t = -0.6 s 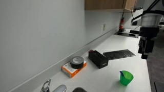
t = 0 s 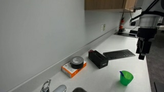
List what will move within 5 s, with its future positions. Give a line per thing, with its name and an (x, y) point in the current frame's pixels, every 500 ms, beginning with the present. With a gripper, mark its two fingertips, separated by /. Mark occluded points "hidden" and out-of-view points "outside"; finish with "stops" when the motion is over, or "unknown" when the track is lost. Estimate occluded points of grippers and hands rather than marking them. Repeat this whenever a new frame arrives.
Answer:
gray pen with blue cap: (124, 77) (124, 77) (124, 77) (124, 77) (124, 77) (124, 77) (124, 73) (130, 70) (129, 78) (119, 87) hidden
black robot gripper: (141, 59)/(138, 53) (136, 65)/(134, 58) (131, 71)/(130, 64) (127, 76)/(127, 68) (124, 77)/(124, 71) (122, 75)/(122, 72) (122, 70)/(123, 68) (128, 66)/(128, 64) (127, 74)/(126, 72) (116, 85)/(116, 83) (109, 88)/(110, 84)

